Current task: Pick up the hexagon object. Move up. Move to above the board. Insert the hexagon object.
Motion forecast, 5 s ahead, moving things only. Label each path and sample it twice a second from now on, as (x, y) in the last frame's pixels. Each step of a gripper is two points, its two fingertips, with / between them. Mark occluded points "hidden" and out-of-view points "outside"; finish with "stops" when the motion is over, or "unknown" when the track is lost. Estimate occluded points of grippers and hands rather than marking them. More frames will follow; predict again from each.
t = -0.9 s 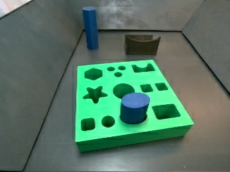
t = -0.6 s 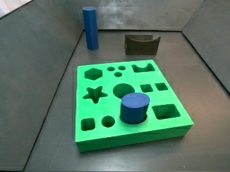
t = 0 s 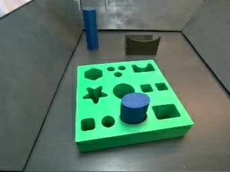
blue hexagonal prism: (91, 28) (92, 28) (92, 27) (90, 24) (91, 19) (92, 14) (93, 11) (100, 10) (107, 10) (101, 17) (98, 27)
gripper: (106, 11)/(83, 11) (99, 19)/(86, 20) (97, 18)/(87, 18) (95, 14)/(85, 15) (95, 5)/(84, 6) outside outside outside outside outside (109, 8)/(91, 9)

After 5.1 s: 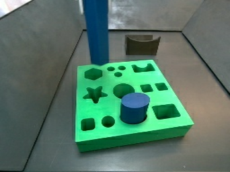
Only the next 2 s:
blue hexagonal prism: (97, 29) (92, 34) (88, 46) (92, 49) (95, 56)
gripper: (107, 13)/(89, 14) (101, 22)/(84, 23) (97, 33)/(80, 34) (100, 35)/(83, 36) (105, 51)/(90, 52)

